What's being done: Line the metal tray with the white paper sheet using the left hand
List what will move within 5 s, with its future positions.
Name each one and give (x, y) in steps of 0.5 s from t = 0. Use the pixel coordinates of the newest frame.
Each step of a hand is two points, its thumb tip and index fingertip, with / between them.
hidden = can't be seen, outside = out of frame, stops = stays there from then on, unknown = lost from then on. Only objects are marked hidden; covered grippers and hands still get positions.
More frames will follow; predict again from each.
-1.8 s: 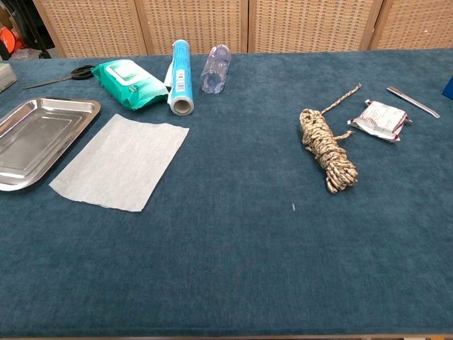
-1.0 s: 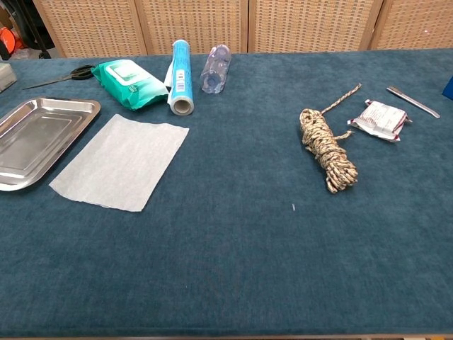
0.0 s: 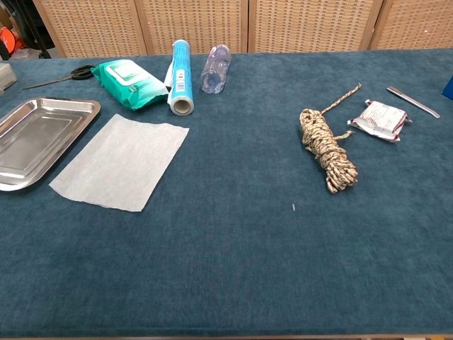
white paper sheet: (121, 162) (121, 162) (121, 162) (121, 162) (121, 162) (121, 162) (121, 162) (125, 161) (125, 155) (107, 137) (71, 111)
left robot hand: outside (36, 162)/(54, 118) (50, 161)/(61, 135) (61, 164)/(62, 154) (52, 169)/(47, 163) (63, 174)/(57, 168) (74, 174)/(65, 168) (77, 168)/(71, 163) (73, 153)/(70, 149) (49, 125)/(46, 121) (15, 100)/(12, 97)

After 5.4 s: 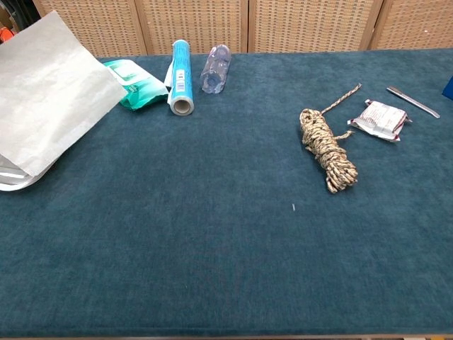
white paper sheet: (41, 95) (11, 110) (3, 125) (3, 131) (7, 128) (10, 127) (7, 132) (6, 133) (11, 138) (16, 143) (16, 143)

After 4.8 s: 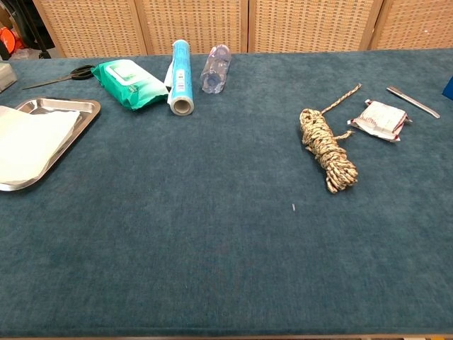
white paper sheet: (16, 143) (16, 143) (16, 143) (16, 143) (17, 143) (21, 142) (26, 141) (30, 140) stops
left robot hand: outside outside (9, 132)/(1, 149) (15, 141)/(3, 158) (26, 136)/(13, 152) (37, 130)/(23, 144) (45, 129)/(30, 143) (50, 129)/(35, 140) (50, 103)/(40, 117) (54, 106)/(48, 120) (33, 127)/(30, 139)

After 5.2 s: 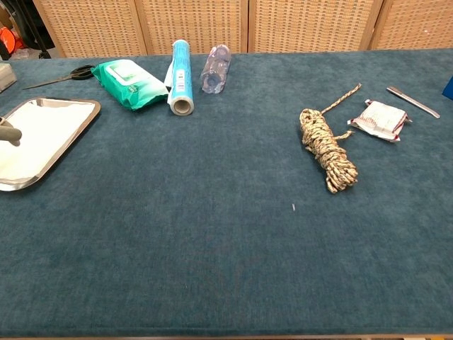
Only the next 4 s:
left robot hand: (21, 135)/(18, 145) (19, 159)/(13, 162) (21, 166)/(12, 163) (9, 165)/(2, 163) outside outside outside outside outside

